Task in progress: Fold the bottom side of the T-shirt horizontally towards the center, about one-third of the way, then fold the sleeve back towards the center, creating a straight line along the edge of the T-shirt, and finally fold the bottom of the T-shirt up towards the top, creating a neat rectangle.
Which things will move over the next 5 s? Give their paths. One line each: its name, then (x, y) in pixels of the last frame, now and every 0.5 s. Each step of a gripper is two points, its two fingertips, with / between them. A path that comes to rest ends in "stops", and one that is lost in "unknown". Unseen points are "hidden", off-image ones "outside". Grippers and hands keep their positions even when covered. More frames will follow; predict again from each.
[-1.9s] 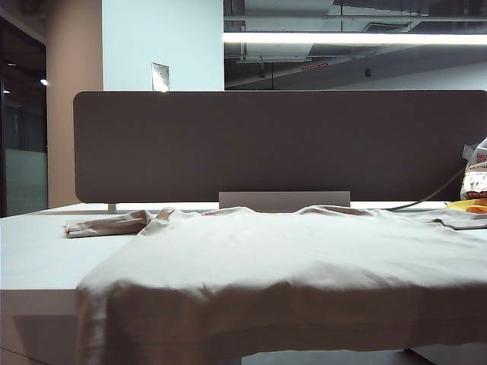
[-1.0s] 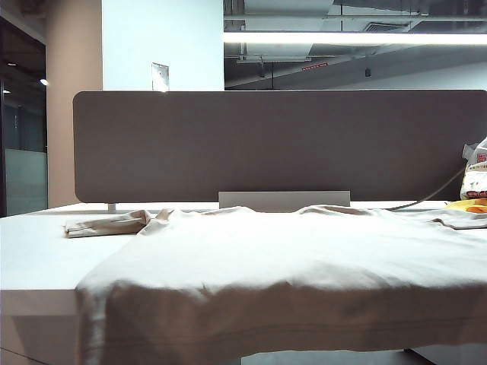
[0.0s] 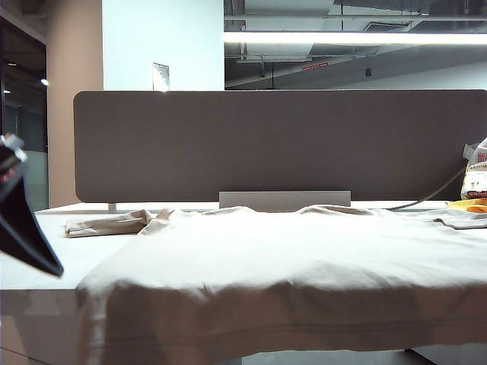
beige T-shirt: (285, 275) (285, 275) (285, 275) (285, 275) (287, 275) (285, 260) (288, 244) (288, 231) (288, 220) (291, 218) (295, 217)
robot's left gripper: outside/(55, 266) (63, 342)/(114, 292) (79, 321)/(127, 272) outside/(155, 321) (137, 329)/(140, 326) (155, 265)/(157, 263) (173, 207)/(175, 206) (140, 178)/(142, 177) (142, 150)/(143, 149) (146, 176)/(148, 176) (136, 177)/(137, 177)
robot's right gripper: outside outside outside outside outside outside outside outside outside (469, 168)/(472, 170) (451, 182)/(454, 185)

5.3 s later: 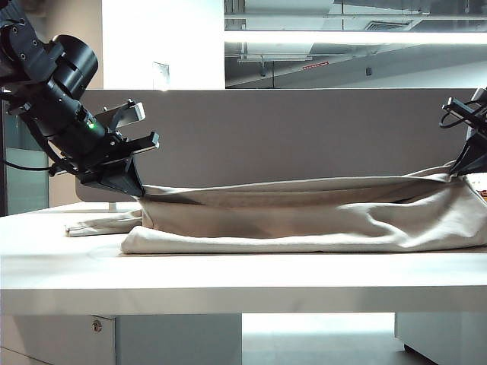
beige T-shirt: (297, 217) (294, 230) (294, 230) (294, 230) (295, 230) (295, 231) (293, 235) (288, 244) (282, 251) (274, 262) (274, 262)
robot's left gripper: (142, 194)/(143, 193) (125, 192)/(158, 186) (116, 221)/(155, 208) (118, 248)/(158, 231) (142, 245)/(163, 236) (147, 244)/(149, 243) (129, 242)/(131, 241) (87, 259)/(89, 258) (68, 239)/(70, 238) (48, 255)/(89, 234) (61, 211)/(117, 191)
robot's right gripper: (451, 171)/(454, 173) (435, 163)/(482, 190) (460, 204)/outside (468, 216)/outside (473, 225)/(485, 231) outside outside outside outside outside outside

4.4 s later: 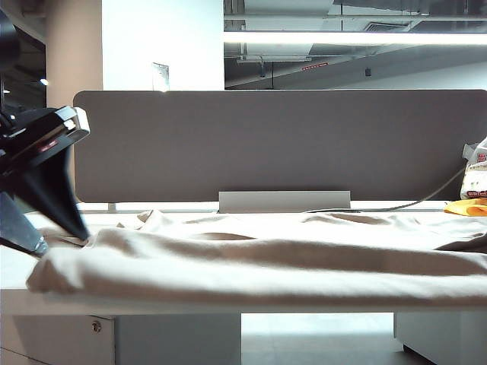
robot's left gripper: (50, 255)/(82, 239) (55, 218)/(113, 198) (64, 199)/(113, 184) (44, 214)/(91, 203) (28, 220)/(76, 214) (30, 238)/(71, 232) (67, 237)/(70, 236) (102, 202)/(104, 202) (181, 195)/(183, 194) (196, 196)/(197, 195) (203, 212)/(238, 186)
robot's right gripper: outside outside outside outside outside outside outside outside (417, 197)/(420, 198) (364, 199)/(367, 201) (336, 181)/(370, 209)

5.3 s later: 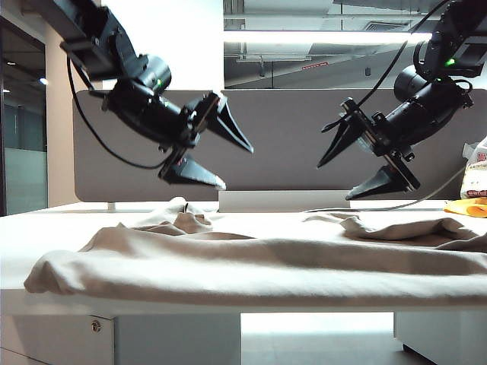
beige T-shirt: (277, 260) (277, 260) (277, 260) (277, 260) (277, 260) (277, 260) (277, 260) (278, 260) (278, 257) (281, 247) (288, 215)
robot's left gripper: (226, 185)/(253, 150) (172, 164)/(198, 148) (118, 190)/(148, 172) (43, 250)/(91, 222) (44, 262)/(94, 233) (40, 263)/(90, 236) (44, 260)/(85, 238) (56, 254)/(73, 245) (60, 264)/(62, 263) (91, 204)/(93, 204) (116, 151)/(118, 151)
robot's right gripper: (318, 167)/(347, 200) (357, 168)/(374, 179) (427, 189)/(452, 202) outside outside outside outside outside outside outside (484, 141)/outside

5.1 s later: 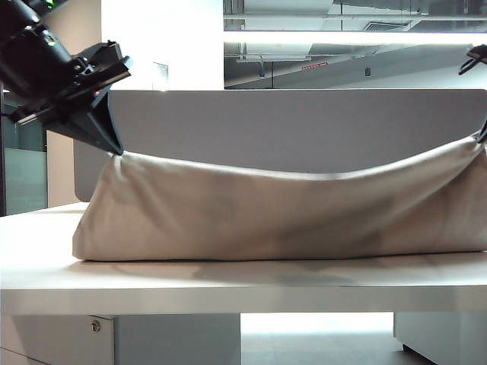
beige T-shirt: (289, 208) (295, 203) (300, 208) (300, 212) (293, 223) stops
robot's left gripper: (119, 151)/(121, 150) (140, 145)/(141, 145) (156, 173)/(157, 172) (157, 181)/(158, 181) (137, 176)/(176, 177) (131, 151)/(135, 151) (89, 89)/(96, 87) (1, 85)/(10, 82) outside outside outside
robot's right gripper: (478, 138)/(482, 140) (449, 154)/(453, 156) (431, 160)/(434, 161) (427, 182)/(430, 183) (401, 164)/(447, 183) (431, 166)/(431, 166) (444, 98)/(446, 99) outside outside outside outside

